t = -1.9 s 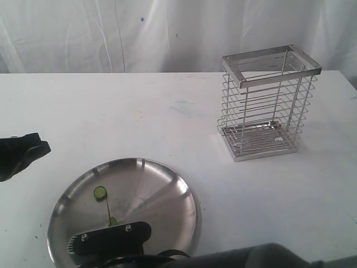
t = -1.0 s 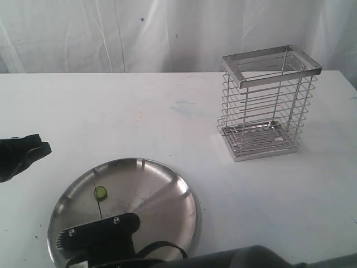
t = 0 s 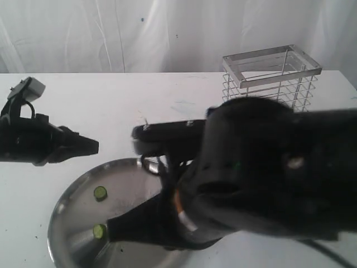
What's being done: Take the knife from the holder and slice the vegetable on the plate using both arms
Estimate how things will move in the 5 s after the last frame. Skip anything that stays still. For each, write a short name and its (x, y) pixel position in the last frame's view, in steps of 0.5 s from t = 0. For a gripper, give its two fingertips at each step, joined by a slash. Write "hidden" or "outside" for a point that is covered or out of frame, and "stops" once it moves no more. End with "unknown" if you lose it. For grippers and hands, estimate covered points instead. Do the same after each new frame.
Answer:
knife: (163, 170) (202, 166) (205, 162) (193, 147) (181, 169) (174, 163) (173, 163) (171, 161) (168, 155) (166, 152) (166, 150)
thick cucumber piece: (100, 232) (100, 232) (100, 232) (100, 232) (100, 232) (100, 232) (99, 232) (103, 236) (109, 239) stops
left gripper: (98, 150)/(98, 144) (73, 120)/(73, 114) (38, 155)/(42, 146) (74, 227)/(85, 203) (86, 226)/(93, 217) (87, 227)/(94, 215) (93, 233)/(100, 220) (93, 242)/(100, 233) (95, 246)/(102, 237) (83, 251)/(93, 239) (83, 258)/(95, 247)
right gripper: (169, 193)/(176, 190) (214, 195)/(222, 191) (219, 192)/(226, 186) (205, 176)/(213, 170) (191, 195)/(199, 191) (183, 190)/(191, 186) (183, 190)/(191, 186) (181, 189)/(189, 184) (177, 183)/(186, 179) (175, 180)/(184, 176) (175, 179)/(183, 175)

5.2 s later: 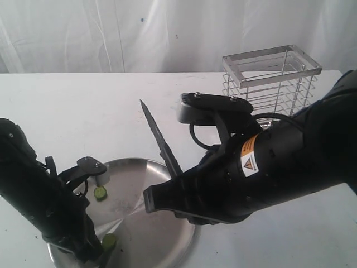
knife: (165, 150) (160, 138) (160, 138) (143, 150) (99, 193) (95, 223) (100, 234) (102, 234) stops
left gripper: (89, 261)/(101, 250) (108, 251)/(120, 240) (122, 216)/(137, 205) (96, 182)/(97, 164) (59, 140)/(69, 128) (71, 146)/(79, 133) (76, 151)/(84, 137) (76, 154)/(85, 139) (77, 154)/(85, 140) (77, 154)/(85, 140) (83, 166)/(88, 151)
right gripper: (175, 179)/(183, 174) (168, 168)/(177, 164) (168, 168)/(177, 164) (148, 180)/(157, 176) (96, 223)/(104, 223) (90, 252)/(97, 252) (94, 265)/(101, 265) (97, 266)/(104, 266) stops

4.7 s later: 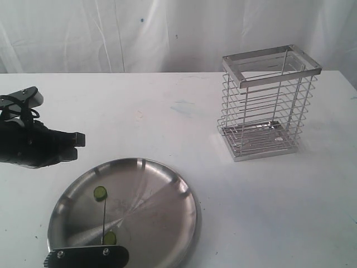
left gripper: (77, 154)/(85, 140) (88, 174)/(89, 158) (98, 195)/(93, 177) (107, 211)/(96, 192) (105, 210)/(96, 191) (105, 210)/(98, 192) (107, 210)/(98, 192) (107, 210)/(99, 192) (108, 209)/(99, 192) (109, 209)/(99, 192) (110, 215)/(101, 195)

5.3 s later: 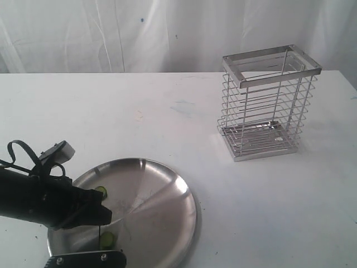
knife: (99, 242) (99, 243) (104, 232) (109, 221) (117, 228) (113, 226) (113, 232) (114, 234) (110, 236) (110, 240) (109, 244)
round steel plate: (122, 218) (131, 218) (132, 218) (133, 218) (133, 218) (133, 218) (133, 218) (133, 218) (133, 218) (137, 218) (142, 219)
round cucumber slice: (100, 193) (111, 191) (112, 191) (113, 191) (113, 191) (113, 191) (113, 191) (113, 191) (113, 191) (119, 190) (125, 190)
thick cucumber piece: (107, 240) (106, 242) hidden hidden (118, 241) hidden (118, 241) (118, 241) (115, 241) (114, 243) (113, 245)
left gripper: (111, 218)/(103, 197) (118, 222)/(108, 199) (120, 201)/(114, 186) (122, 181)/(121, 173) (120, 177)/(120, 171) (120, 178)/(120, 171) (120, 178)/(120, 171) (120, 207)/(121, 199) (121, 224)/(106, 200) (126, 225)/(116, 205) (131, 226)/(125, 211)
right gripper: outside outside outside (107, 248)/(114, 248) (113, 259)/(120, 259) (109, 258)/(116, 258) (109, 264)/(116, 264) (109, 266)/(116, 266) (105, 266)/(112, 266) outside outside

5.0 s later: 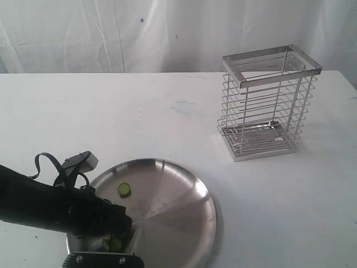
knife: (110, 243) (120, 246) (131, 248) (129, 250) (126, 254) (122, 259) (130, 256) (133, 254) (134, 256) (132, 260) (131, 263)
round steel plate: (142, 218) (145, 222) (147, 223) (147, 223) (145, 225) (144, 226) (141, 227) (140, 228) (140, 227) (138, 231) (135, 237)
round cucumber slice: (124, 190) (128, 193) (130, 194) (129, 195) (127, 197) (125, 199) hidden (115, 205) (116, 205) (114, 209) hidden
thick cucumber piece: (113, 245) (124, 250) (136, 253) (134, 255) (130, 258) (127, 262) (137, 263) (141, 263) (140, 264) hidden hidden
left gripper: (131, 226)/(125, 210) (136, 224)/(127, 210) (134, 232)/(129, 220) (129, 240)/(131, 231) (133, 239)/(134, 230) (136, 238)/(137, 229) (140, 229)/(142, 221) (134, 242)/(136, 233) (136, 247)/(138, 239) (137, 245)/(139, 237) (137, 242)/(138, 233)

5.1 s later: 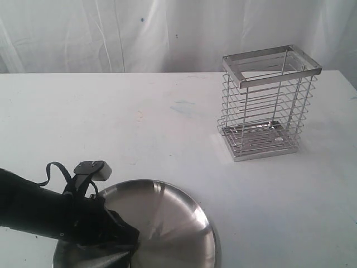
knife: (131, 264) (131, 264) (128, 264) hidden hidden hidden (157, 247) (153, 250) (143, 265) stops
left gripper: (137, 241)/(138, 232) (140, 252)/(143, 242) (135, 264)/(138, 256) (139, 267)/(141, 259) (143, 265)/(145, 255) (148, 244)/(151, 233) (133, 222)/(141, 209) (102, 230)/(115, 212) (102, 227)/(114, 208) stops

